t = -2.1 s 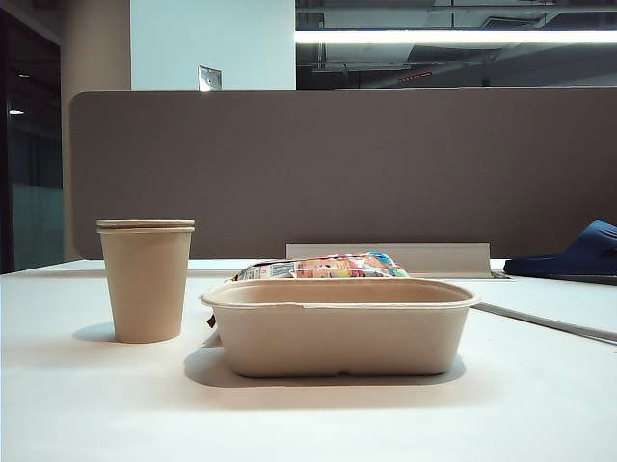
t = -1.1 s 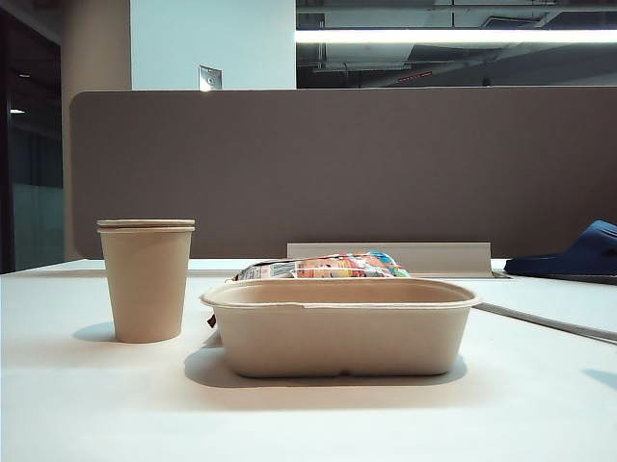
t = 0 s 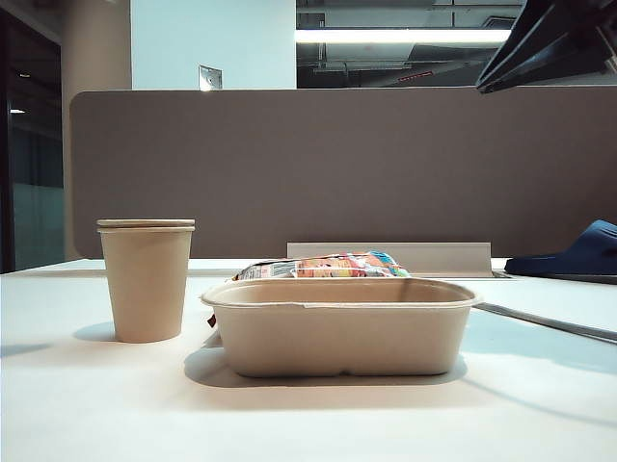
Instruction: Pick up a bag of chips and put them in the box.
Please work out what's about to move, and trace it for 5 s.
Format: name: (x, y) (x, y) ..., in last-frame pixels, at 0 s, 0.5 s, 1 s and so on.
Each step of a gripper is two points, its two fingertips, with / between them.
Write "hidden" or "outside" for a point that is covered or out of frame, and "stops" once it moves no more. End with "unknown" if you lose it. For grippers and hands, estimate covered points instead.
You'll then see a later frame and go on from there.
colorful bag of chips: (320, 291) (320, 291) (320, 291) (320, 291) (320, 291) (321, 290) (320, 288) (314, 281) (312, 280) (328, 270) (338, 229)
robot's left gripper: outside (258, 114)/(267, 102) (275, 173)/(288, 160) (292, 183)/(309, 168) (303, 170)/(338, 148) (297, 174)/(345, 144) (296, 174)/(345, 144) (293, 176)/(342, 148) (293, 176)/(342, 148) (290, 175)/(340, 149) (288, 173)/(338, 147)
robot's right gripper: (474, 87)/(476, 90) (438, 109)/(439, 111) (405, 203)/(407, 205) (389, 199)/(400, 214) (372, 230)/(403, 281) (360, 234)/(392, 292) (333, 258)/(370, 311) (350, 276)/(359, 288) (349, 273)/(356, 281) (353, 257)/(359, 265) (362, 209)/(368, 217)

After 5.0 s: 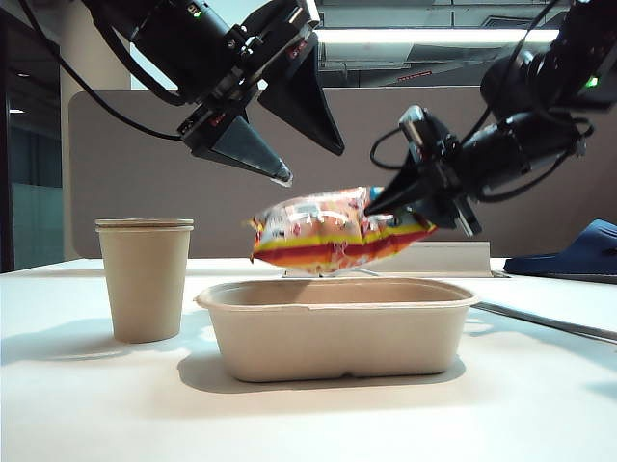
colorful bag of chips: (337, 231) (349, 197) (362, 179) (372, 153) (369, 156) (356, 192) (353, 203) (353, 215) (342, 225) (339, 246) (336, 255)
beige paper food box: (337, 328) (337, 328) (337, 328) (337, 328) (337, 328) (337, 328) (337, 328) (337, 328) (334, 325) (321, 314) (313, 309)
robot's left gripper: (289, 173)/(338, 147) (284, 147)/(333, 118) (271, 106)/(320, 68) (279, 96)/(326, 51) (289, 88)/(334, 31) (282, 77)/(326, 15) (258, 116)/(302, 57) stops
robot's right gripper: (362, 211)/(368, 219) (378, 171)/(384, 180) (391, 167)/(397, 178) (407, 114)/(413, 127) (405, 124)/(412, 136) (389, 152)/(397, 162) (383, 165)/(392, 173) (386, 178)/(395, 185) (373, 182)/(382, 190) (369, 220)/(378, 226) (369, 226)/(378, 232)

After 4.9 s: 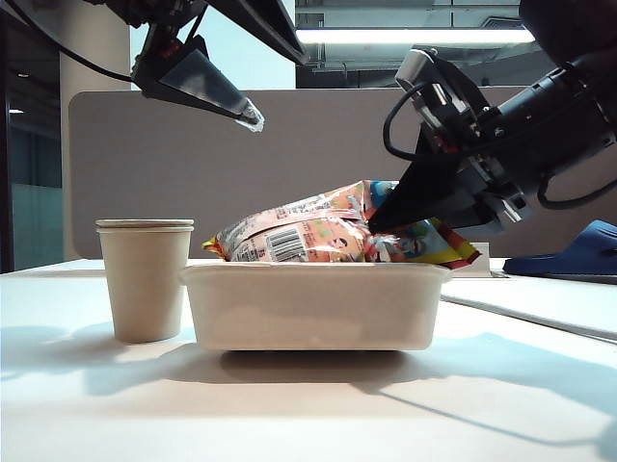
colorful bag of chips: (337, 255) (334, 256) (330, 259) (324, 262) stops
beige paper food box: (314, 308) (309, 310) (306, 324) (310, 340) stops
robot's left gripper: (256, 114)/(298, 57) (258, 112)/(300, 55) (259, 111)/(301, 54) (258, 111)/(301, 54) (258, 112)/(301, 55) (232, 39)/outside outside outside outside outside outside
robot's right gripper: (369, 226)/(378, 232) (366, 224)/(375, 231) (363, 232)/(376, 243) (359, 231)/(381, 248) (353, 177)/(387, 210) (415, 6)/(448, 48) outside outside outside outside outside

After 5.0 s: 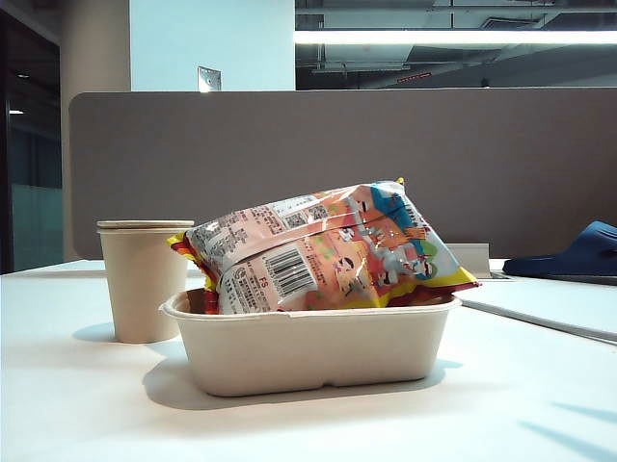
robot's left gripper: outside (15, 28)/outside (25, 79)/(33, 62) (27, 117)/(36, 104) (29, 145)/(38, 134) (29, 196)/(39, 189) (29, 205)/(39, 198) (27, 209)/(37, 203) (24, 211)/(36, 204) (24, 210)/(36, 204) outside/(13, 207)
robot's right gripper: outside (608, 66)/outside (613, 161)/outside (615, 193)/outside (615, 194)/outside outside stops

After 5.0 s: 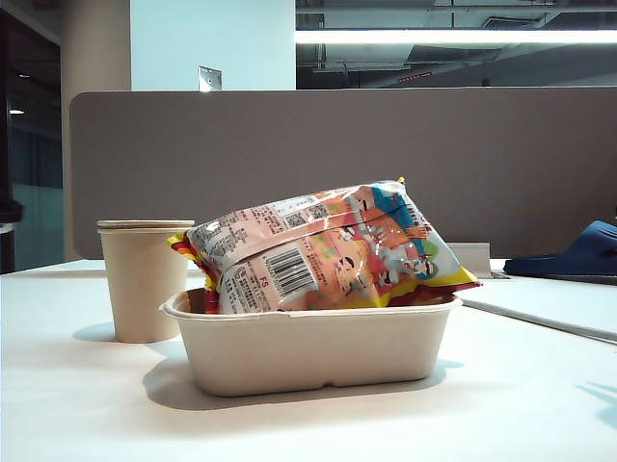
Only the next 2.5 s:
robot's left gripper: outside/(12, 208) outside outside stops

